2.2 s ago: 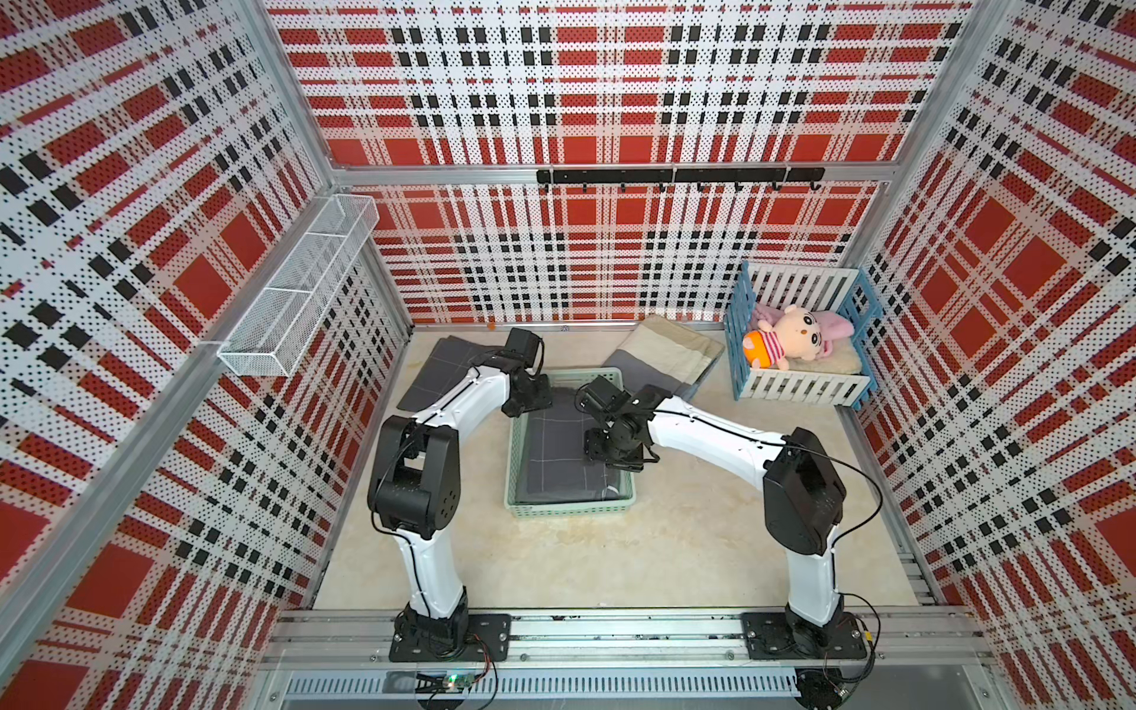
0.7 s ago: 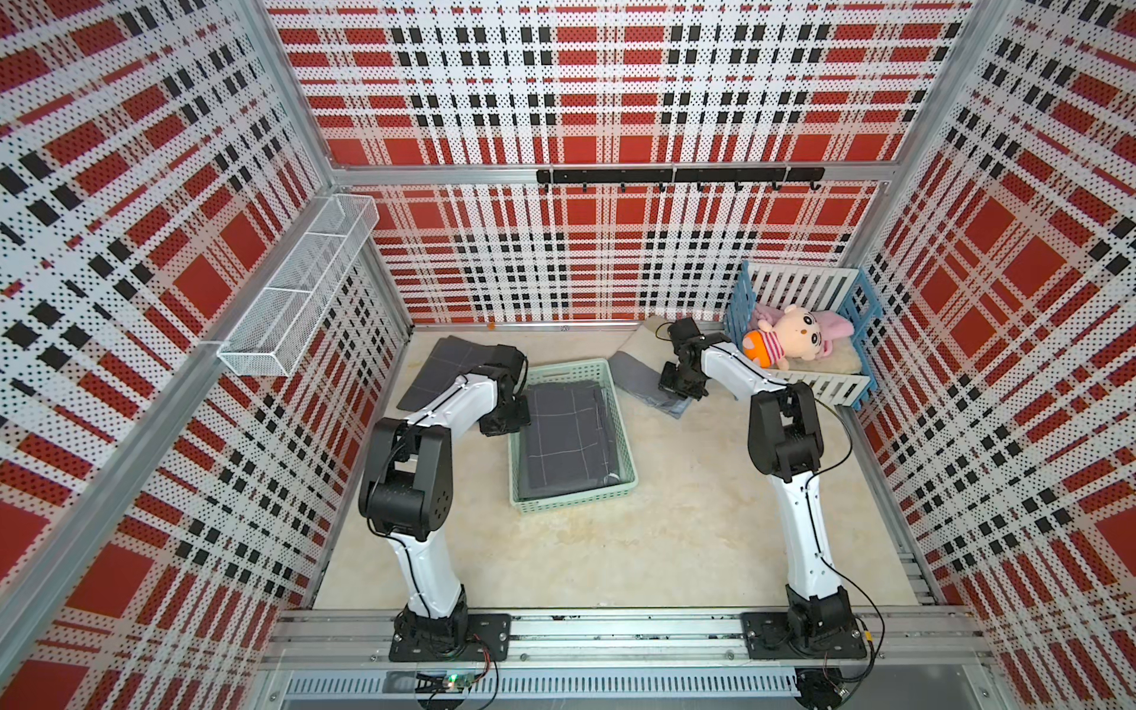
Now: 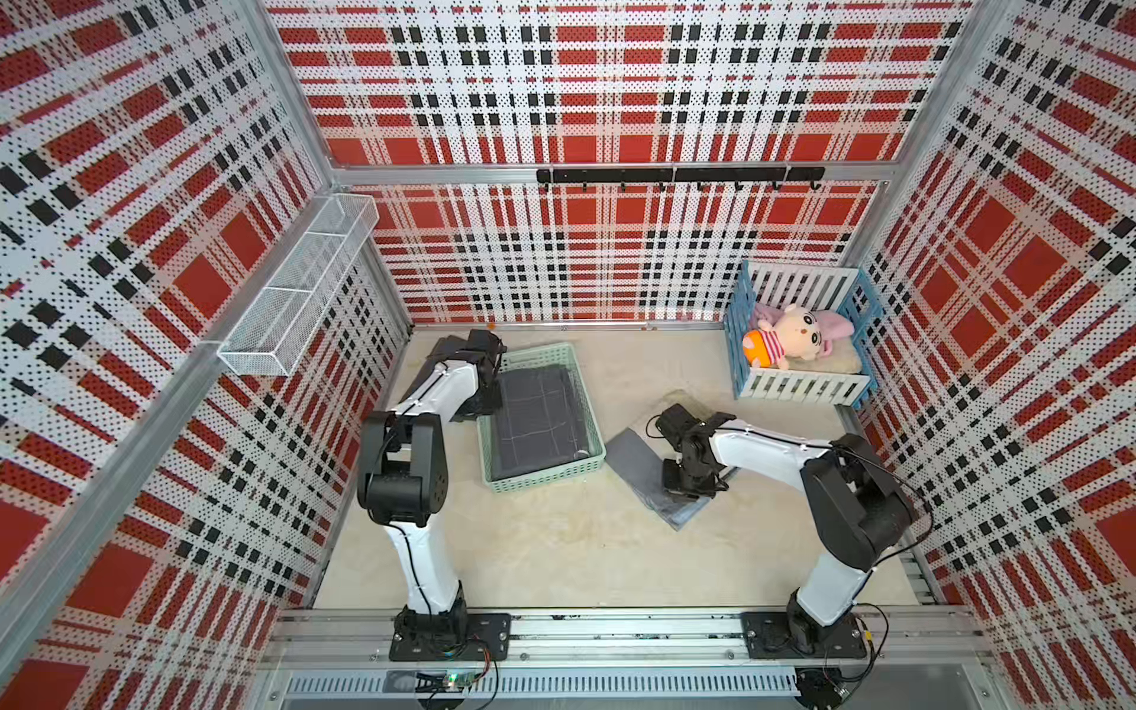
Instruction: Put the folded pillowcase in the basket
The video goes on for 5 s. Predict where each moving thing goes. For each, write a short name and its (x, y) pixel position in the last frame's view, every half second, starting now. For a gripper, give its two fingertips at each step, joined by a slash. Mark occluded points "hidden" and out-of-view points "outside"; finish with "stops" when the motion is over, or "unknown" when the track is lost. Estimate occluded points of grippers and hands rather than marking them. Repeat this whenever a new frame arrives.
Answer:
beige and grey pillowcase: (673, 460) (694, 472) (694, 472) (682, 501) (682, 501) (681, 501) (679, 497) (672, 481) (661, 454) (623, 392) (566, 388)
robot's left gripper: (473, 413)/(483, 411) (475, 396)/(492, 395) (590, 372)/(607, 373) (608, 384)/(625, 384) (652, 426)/(671, 428) (646, 444)/(648, 444) (646, 439)/(646, 439) (648, 439)/(648, 439) (647, 402)/(647, 402) (596, 344)/(596, 344) (525, 349)/(525, 349)
robot's right gripper: (678, 501)/(679, 501) (726, 496)/(726, 496) (690, 444)/(691, 444) (677, 461)/(692, 464) (701, 496)/(736, 510) (703, 516)/(740, 533) (694, 541)/(735, 559) (701, 548)/(702, 549) (690, 492)/(692, 493) (648, 399)/(650, 399) (586, 392)/(588, 392)

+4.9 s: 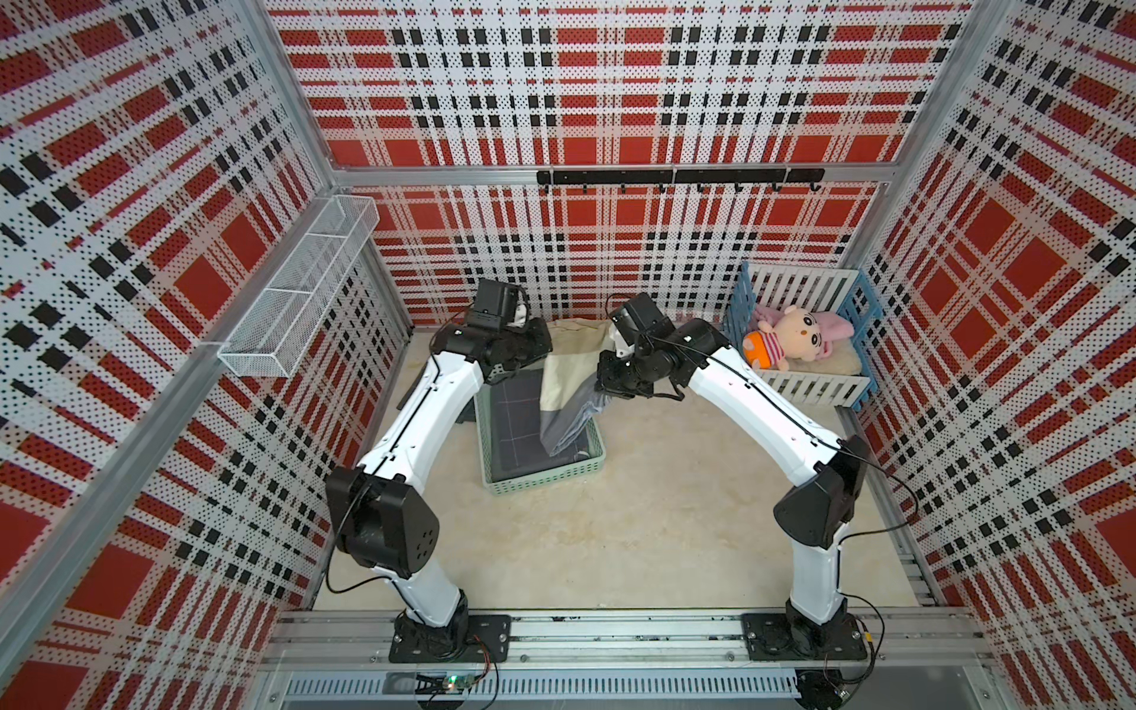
green plastic basket: (538, 417) (538, 417) (538, 417) (538, 417) (538, 417) (561, 414) (621, 407) (640, 412) stops
dark grey checked pillowcase: (538, 421) (538, 421) (538, 421) (538, 421) (538, 421) (560, 418) (619, 411) (638, 415) stops
beige and grey pillowcase: (573, 383) (540, 404) (540, 414) (540, 414) (541, 414) (565, 410) (626, 404) (646, 410) stops
robot's left gripper: (548, 344)/(548, 344) (502, 367)/(502, 367) (489, 376)/(489, 376) (479, 388)/(495, 379) (461, 394)/(488, 383) (498, 426)/(499, 426) (577, 406)/(579, 406) (566, 403)/(583, 401) (470, 385)/(488, 377) (442, 391)/(460, 383) (469, 407)/(477, 402)
robot's right gripper: (599, 387)/(600, 387) (571, 414)/(572, 414) (581, 434)/(582, 435) (569, 424)/(596, 426) (604, 419)/(635, 418) (605, 411)/(635, 410) (646, 403)/(675, 406) (627, 413)/(655, 414) (591, 446)/(610, 444) (587, 445)/(612, 443) (580, 408)/(607, 406)

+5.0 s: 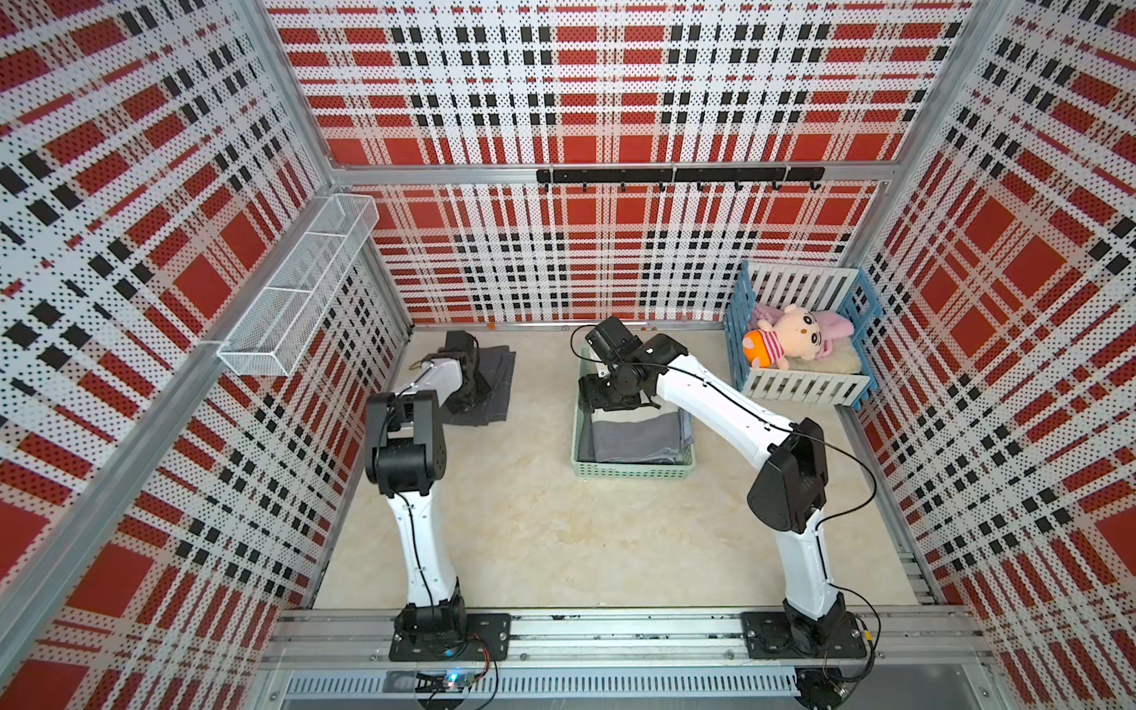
green plastic basket: (632, 412) (632, 412) (632, 412) (632, 412) (632, 412) (634, 412) (640, 410) (645, 409) (648, 408) stops
dark grey checked pillowcase: (630, 415) (630, 415) (630, 415) (630, 415) (630, 415) (632, 415) (639, 415) (645, 414) (648, 414) stops
beige and grey pillowcase: (637, 410) (637, 410) (637, 410) (637, 410) (637, 410) (639, 410) (646, 407) (652, 404) (655, 403) stops
dark grey checked pillowcase: (470, 385) (513, 433) (513, 433) (513, 433) (509, 433) (511, 438) (519, 441) stops
robot's left gripper: (474, 410)/(481, 405) (520, 440)/(529, 432) (453, 423)/(464, 410) (452, 427)/(464, 414) (450, 426)/(451, 425) (457, 428)/(458, 428) (465, 427)/(466, 427) stops
robot's right gripper: (580, 407)/(607, 405) (580, 405)/(608, 402) (531, 411)/(562, 404) (527, 439)/(557, 431) (522, 435)/(551, 427) (517, 449)/(548, 440) (550, 461)/(582, 451) (548, 450)/(579, 440) (567, 456)/(575, 453) (574, 458)/(581, 456) (565, 456)/(594, 445)

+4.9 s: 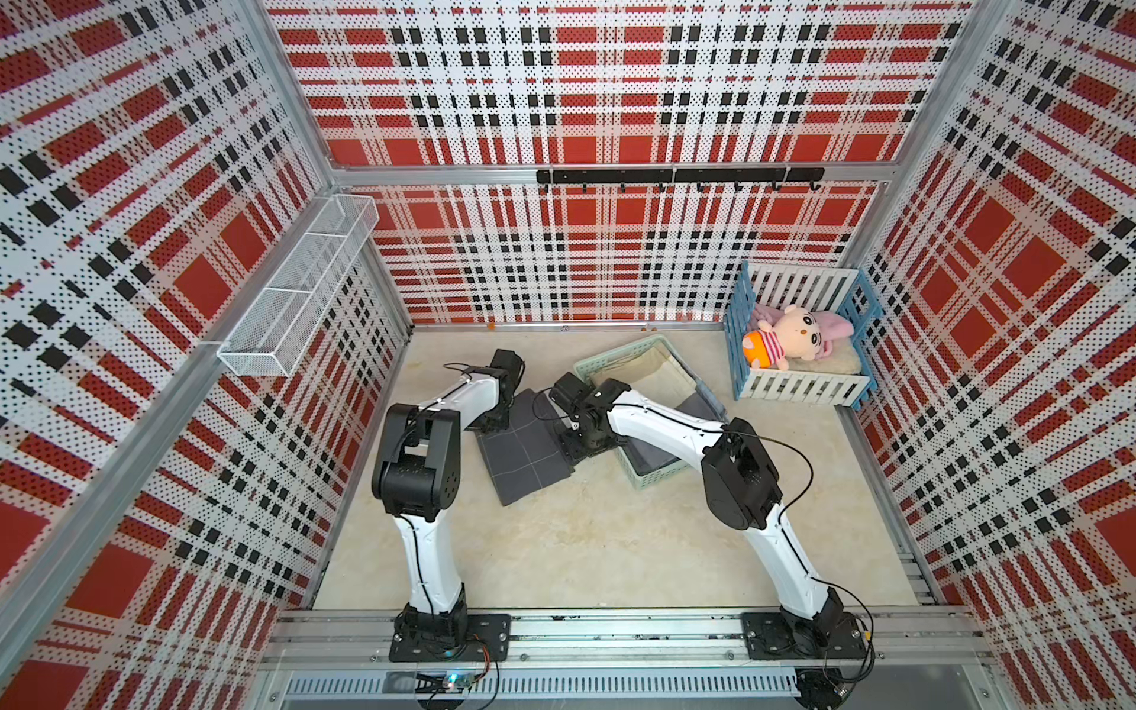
dark grey checked pillowcase: (525, 446) (525, 446) (525, 449) (549, 428) (614, 398) (655, 394) (662, 405) stops
robot's left gripper: (473, 426)/(474, 426) (474, 426)/(474, 426) (479, 428)/(480, 428) (506, 406)/(506, 406) (564, 349)/(565, 348) (610, 336)/(611, 336) (612, 383)/(613, 383) (598, 393)/(612, 391) (589, 389)/(613, 385) (605, 418)/(620, 417) (596, 423)/(617, 423)
robot's right gripper: (570, 458)/(597, 447) (556, 466)/(586, 454) (562, 471)/(563, 471) (574, 433)/(575, 433) (646, 410)/(648, 410) (678, 395)/(680, 395) (704, 403)/(705, 404) (691, 417)/(711, 420) (690, 397)/(724, 402) stops

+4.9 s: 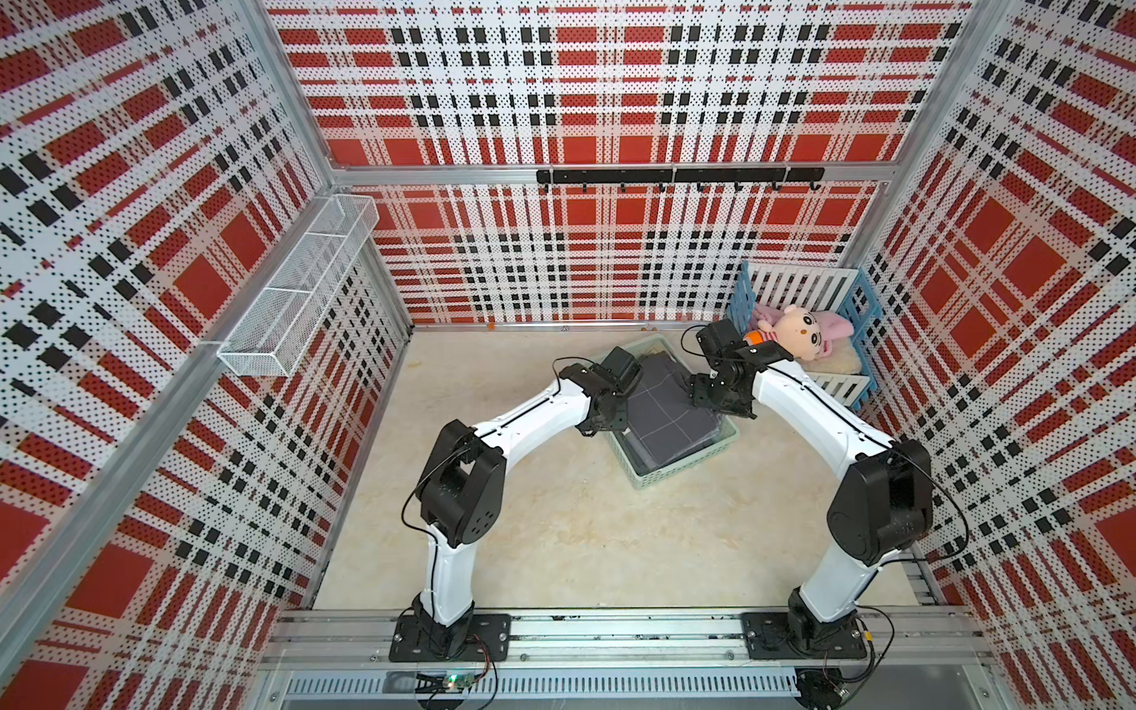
green plastic basket: (655, 408) (642, 418) (616, 406) stops
dark grey checked pillowcase: (655, 414) (641, 422) (614, 410) stops
beige and grey pillowcase: (662, 403) (649, 417) (623, 406) stops
dark grey checked pillowcase: (666, 410) (652, 419) (625, 406) stops
robot's left gripper: (596, 421)/(617, 421) (596, 429)/(598, 429) (560, 415)/(562, 415) (522, 402)/(559, 404) (409, 405)/(446, 381) (427, 421)/(467, 406) (449, 405)/(492, 398) (434, 422)/(479, 412) stops
robot's right gripper: (694, 402)/(728, 408) (694, 400)/(729, 406) (697, 395)/(733, 399) (714, 379)/(762, 385) (731, 370)/(780, 374) (742, 362)/(790, 372) (764, 372)/(810, 389) (757, 388)/(802, 401) (747, 412)/(791, 416) (732, 418)/(772, 415) (734, 415)/(776, 411)

